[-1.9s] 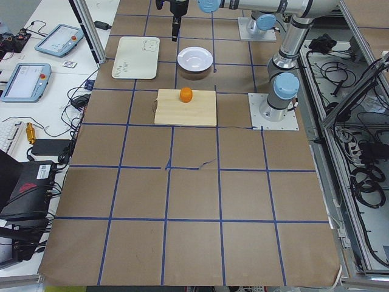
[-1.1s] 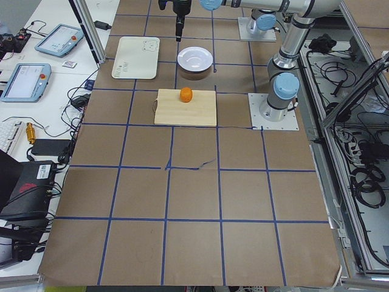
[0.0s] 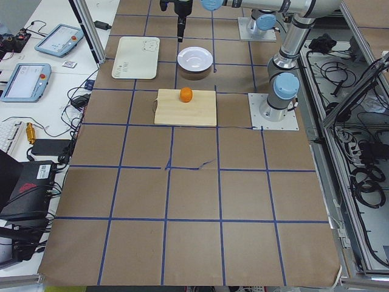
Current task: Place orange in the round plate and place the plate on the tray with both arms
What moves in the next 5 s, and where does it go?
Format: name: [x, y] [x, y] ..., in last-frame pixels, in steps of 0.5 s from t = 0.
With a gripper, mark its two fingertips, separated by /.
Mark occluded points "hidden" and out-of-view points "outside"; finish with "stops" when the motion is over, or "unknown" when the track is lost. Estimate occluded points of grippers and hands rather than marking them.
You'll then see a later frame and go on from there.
orange: [186, 95] [186, 95] [186, 95] [186, 95] [186, 95] [186, 95] [186, 95] [187, 88] [190, 75] [192, 62] [194, 56]
robot's left gripper: [181, 43]/[183, 31] [181, 43]/[183, 31] [181, 43]/[183, 31] [181, 43]/[183, 31] [180, 48]/[181, 36] [184, 76]/[184, 64] [190, 97]/[190, 86] [190, 98]/[190, 90] [190, 81]/[189, 73] [199, 60]/[196, 53] [201, 58]/[197, 49]

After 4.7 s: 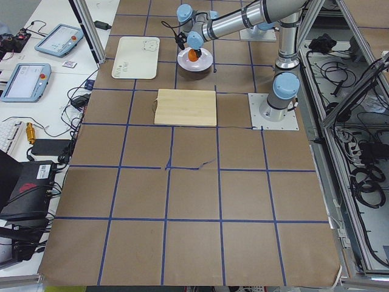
white round plate: [195, 59] [195, 59] [195, 59] [195, 59] [195, 59] [195, 59] [195, 59] [195, 59] [194, 59] [192, 57] [188, 55]
robot's left gripper: [201, 57]/[197, 50] [197, 58]/[193, 48] [179, 46]/[179, 35] [173, 31]/[175, 19] [177, 38]/[178, 26] [177, 42]/[179, 30] stops
robot's right gripper: outside outside outside [181, 18]/[183, 13] [183, 35]/[185, 32] [188, 45]/[188, 42] [191, 49]/[190, 47] [192, 53]/[191, 52] stops

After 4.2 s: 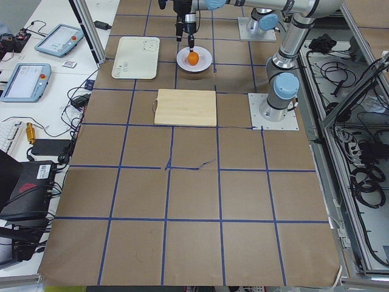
orange: [193, 58] [189, 55] [185, 53] [177, 50] [158, 48] [141, 47] [140, 50] [138, 54] stops
white round plate: [194, 59] [190, 56] [187, 54] [179, 51] [160, 49] [143, 48] [141, 51] [140, 55] stops
robot's right gripper: [194, 55]/[193, 54] [193, 54]/[193, 54] [189, 51]/[189, 51] [183, 47]/[184, 47] [164, 42]/[164, 42] [147, 46]/[147, 46] [145, 51]/[145, 52] [143, 48]/[145, 49] [143, 33]/[147, 33] [156, 14]/[160, 10] outside

